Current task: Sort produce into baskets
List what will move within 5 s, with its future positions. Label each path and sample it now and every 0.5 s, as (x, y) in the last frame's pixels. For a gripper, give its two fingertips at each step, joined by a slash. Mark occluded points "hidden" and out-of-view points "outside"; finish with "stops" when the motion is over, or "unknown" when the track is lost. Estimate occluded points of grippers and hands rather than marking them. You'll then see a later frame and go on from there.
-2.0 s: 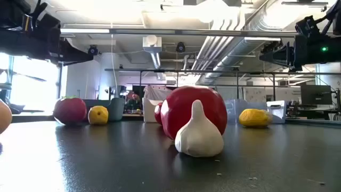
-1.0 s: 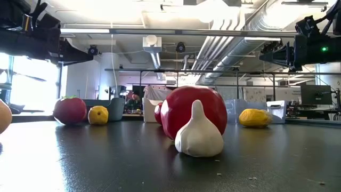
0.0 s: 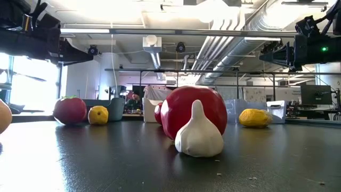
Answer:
right gripper: (259, 58)/(260, 57) (259, 58)/(260, 57) (259, 55)/(260, 54) (264, 28)/(264, 27) (246, 31)/(247, 30) (222, 51)/(227, 58) (208, 68)/(216, 75) (202, 78)/(209, 82) (196, 74)/(202, 79) stops

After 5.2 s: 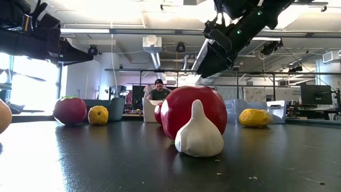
right gripper: (197, 73)/(202, 78) (190, 92)/(196, 94) (188, 107)/(192, 107) (185, 90)/(187, 90) (181, 70)/(184, 71) (179, 83)/(183, 83) (180, 97)/(183, 97) (180, 98)/(183, 98) (179, 95)/(183, 95) (178, 96)/(181, 96) (176, 98)/(179, 98)

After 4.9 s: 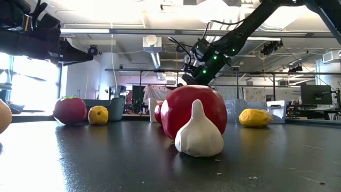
left gripper: (93, 58)/(93, 57) (93, 58)/(93, 57) (93, 58)/(93, 57) (93, 58)/(93, 57) (93, 58)/(93, 57) (93, 58)/(93, 57) (96, 55)/(95, 54) (98, 51)/(97, 50) (100, 45)/(96, 46) (99, 47)/(87, 49) (79, 72)/(75, 71)
right gripper: (176, 98)/(180, 98) (176, 99)/(179, 99) (175, 101)/(180, 101) (173, 97)/(179, 98) (171, 88)/(175, 89) (168, 78)/(171, 79) (182, 80)/(184, 81) (193, 81)/(194, 82) stops

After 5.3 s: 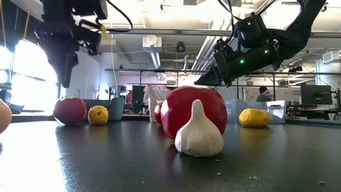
red tomato with green stem: (70, 111) (69, 111) (66, 110) (72, 100) (82, 89) (83, 101) (82, 106) (80, 105) (84, 103) stops
left gripper: (66, 87)/(68, 84) (59, 104)/(69, 101) (56, 112)/(69, 107) (65, 106)/(76, 101) (81, 92)/(81, 90) (87, 103)/(79, 101) (87, 108)/(78, 106) (82, 108)/(77, 105) (86, 106)/(79, 104) (85, 109)/(79, 106) (84, 109)/(81, 106)
right gripper: (194, 83)/(194, 84) (195, 84)/(195, 85) (195, 84)/(196, 85) (196, 85)/(196, 86) (196, 85)/(196, 86) (198, 87)/(199, 88) stops

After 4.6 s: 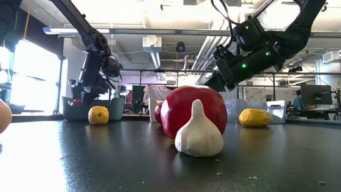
red tomato with green stem: (83, 107) (83, 106) (86, 105) (87, 105) (87, 107) (89, 109) (92, 108) (96, 108) (99, 108) (93, 109) (90, 109)
left gripper: (85, 109)/(78, 107) (84, 109)/(81, 106) (85, 108)/(84, 105) (87, 108)/(85, 105) (85, 109)/(86, 105) (95, 100)/(94, 97) (115, 82)/(110, 82) (127, 68)/(121, 73) (132, 59)/(129, 70) (132, 64)/(131, 65) (135, 65)/(135, 63)
right gripper: (200, 88)/(200, 89) (200, 88)/(200, 89) (200, 88)/(200, 89) (200, 88)/(200, 89) (200, 88)/(200, 89) (199, 88)/(200, 89) (198, 87)/(198, 88) (195, 85)/(196, 86) (192, 82)/(193, 83) (191, 84)/(193, 85) (212, 91)/(216, 93)

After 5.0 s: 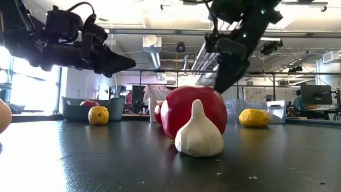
yellow lemon: (255, 118) (255, 118) (256, 118) (234, 99) (236, 96) (238, 103) (239, 105) (236, 104) (235, 112) (232, 115) (230, 115)
left gripper: (136, 65)/(135, 62) (134, 55)/(134, 53) (127, 63)/(126, 62) (120, 59)/(119, 58) (119, 56)/(118, 54) (119, 56)/(119, 55) (120, 57)/(119, 56) (120, 60)/(119, 59) stops
right gripper: (215, 92)/(218, 93) (239, 101)/(246, 102) (246, 119)/(252, 114) (227, 99)/(235, 95) (230, 95)/(239, 93) (233, 99)/(240, 98) (235, 99)/(243, 100) (232, 100)/(240, 100) (228, 110)/(237, 108) (224, 103)/(232, 102) (223, 90)/(228, 90)

